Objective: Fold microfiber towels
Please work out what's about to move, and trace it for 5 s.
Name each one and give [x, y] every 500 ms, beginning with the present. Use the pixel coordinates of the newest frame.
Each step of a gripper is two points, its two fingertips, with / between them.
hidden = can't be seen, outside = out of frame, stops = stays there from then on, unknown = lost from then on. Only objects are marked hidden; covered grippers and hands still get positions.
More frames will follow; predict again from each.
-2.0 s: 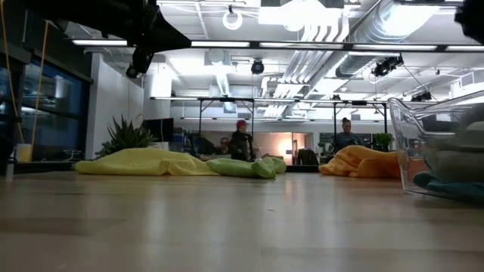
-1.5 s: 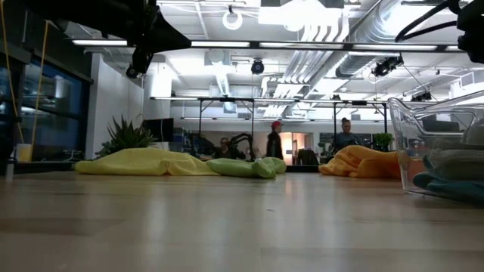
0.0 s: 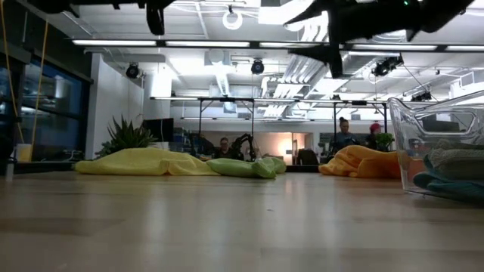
yellow microfiber towel: [145, 163] [145, 163] [145, 163] [145, 163] [145, 163] [145, 163] [146, 163] [155, 169] [170, 172] [179, 173] [183, 171]
robot's left gripper: outside outside [194, 24]/[196, 21] [177, 112]/[190, 111] [161, 154]/[178, 156] [161, 166]/[172, 167] [165, 167]/[165, 167] [112, 153]/[112, 153] [165, 169]/[165, 169] [184, 165]/[184, 165] [191, 161]/[191, 161]
robot's right gripper: [283, 25]/[288, 50] [280, 14]/[284, 36] [280, 15]/[284, 36] [280, 21]/[285, 42] [281, 29]/[288, 49] [281, 33]/[288, 52] [282, 34]/[289, 53] [281, 34]/[288, 56] [276, 84]/[285, 107] [282, 163]/[280, 163] [269, 188]/[268, 185]

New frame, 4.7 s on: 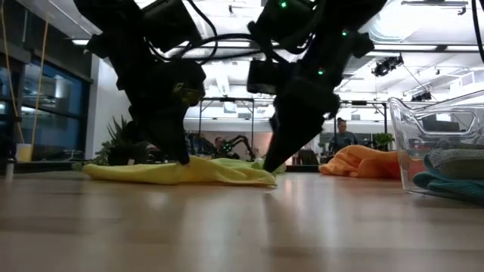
yellow microfiber towel: [180, 172] [185, 169] [195, 161] [210, 139] [215, 125] [214, 132] [210, 132] [206, 131] [207, 129] [204, 140] [201, 151]
robot's left gripper: [187, 163]/[187, 163] [193, 160]/[193, 160] [196, 147]/[197, 146] [188, 95]/[191, 86] outside [165, 13]/outside [195, 43]/[197, 32] [232, 90]/[233, 89] [185, 109]/[185, 109] [186, 108]/[186, 108] [165, 107]/[165, 107]
robot's right gripper: [269, 171]/[267, 169] [270, 191]/[269, 188] [285, 181]/[285, 181] [248, 60]/[248, 60] [224, 1]/[224, 1] [235, 55]/[235, 55] [206, 52]/[206, 52] [203, 50]/[203, 50] [249, 59]/[249, 59] [259, 27]/[259, 27] [223, 36]/[223, 36]

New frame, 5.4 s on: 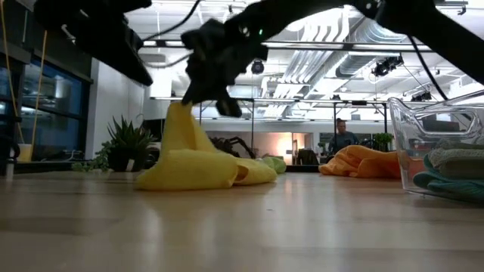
yellow microfiber towel: [198, 160] [199, 158] [200, 156] [200, 157] [201, 157] [197, 156] [183, 138] [160, 110] [186, 82] [198, 89] [190, 107]
robot's left gripper: [152, 86]/[152, 86] [182, 140]/[181, 140] [205, 154]/[202, 155] [202, 163]/[199, 163] [202, 186]/[201, 189] [183, 188]/[182, 188] [154, 78]/[154, 78] [145, 21]/[145, 21] outside [141, 14]/[141, 14] [72, 35]/[72, 35]
robot's right gripper: [187, 103]/[187, 103] [199, 99]/[199, 99] [213, 99]/[213, 99] [217, 102]/[217, 102] [217, 102]/[217, 102] [220, 102]/[220, 102] [261, 83]/[261, 83] [248, 54]/[248, 54] [271, 12]/[271, 12] [283, 5]/[283, 5] [330, 38]/[330, 38]

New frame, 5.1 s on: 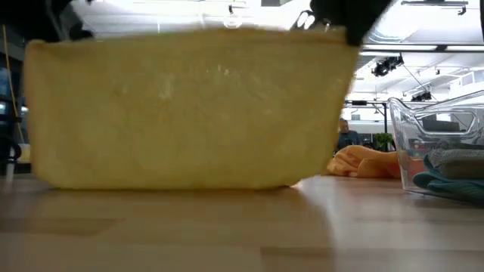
yellow microfiber towel: [188, 110] [178, 122] [191, 159] [199, 170] [197, 179] [194, 184] [194, 184] [194, 182] [174, 176] [167, 175] [165, 175]
robot's left gripper: [54, 42]/[54, 42] outside [109, 132]/[109, 132] [119, 135]/[119, 134] [118, 135]/[116, 131] [145, 102]/[139, 89] [157, 136]/[157, 136] [143, 192]/[143, 192] [131, 182]/[131, 182] [127, 180]/[127, 180] [127, 180]/[127, 180]
robot's right gripper: [355, 48]/[355, 48] [363, 45]/[363, 45] [317, 113]/[317, 113] [313, 119]/[313, 119] [310, 121]/[311, 128] [315, 106]/[318, 118] [295, 94]/[300, 109] [286, 88]/[290, 104] [276, 97]/[292, 114] [264, 161]/[287, 175] [237, 176]/[259, 191]

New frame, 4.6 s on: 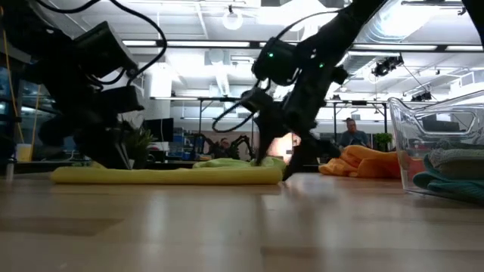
yellow microfiber towel: [166, 175] [165, 175] [216, 176] [228, 170] [219, 168] [209, 167] [200, 165] [191, 171] stops
robot's left gripper: [126, 180]/[126, 180] [127, 180]/[127, 180] [157, 161]/[157, 161] [184, 117]/[184, 117] [171, 72]/[171, 72] [173, 73]/[173, 73] stops
robot's right gripper: [258, 168]/[282, 182] [242, 181]/[260, 192] [297, 180]/[298, 180] [307, 149]/[307, 149] [245, 128]/[245, 128] [219, 123]/[219, 123] [206, 123]/[207, 126] [181, 86]/[194, 116] [211, 90]/[219, 114] [226, 161]/[227, 162] [215, 158]/[215, 158]

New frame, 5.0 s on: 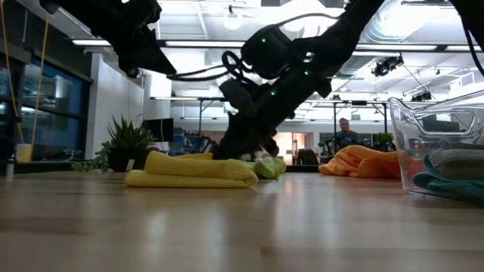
yellow microfiber towel: [191, 172] [191, 172] [191, 172] [191, 172] [190, 172] [191, 172] [213, 172] [309, 172] [360, 153] [372, 83] [424, 27]
robot's left gripper: [175, 74]/[175, 74] [176, 73]/[176, 73] [177, 58]/[177, 58] [169, 25]/[169, 25] [154, 28]/[154, 28] [153, 41]/[153, 41] [154, 48]/[154, 48] stops
robot's right gripper: [215, 158]/[215, 158] [189, 116]/[189, 116] [278, 125]/[282, 132] [243, 120]/[263, 140] [219, 171]/[247, 184] [226, 194]/[238, 198] [244, 196]/[244, 196] [337, 182]/[337, 182] [374, 143]/[374, 143] [360, 59]/[360, 59] outside

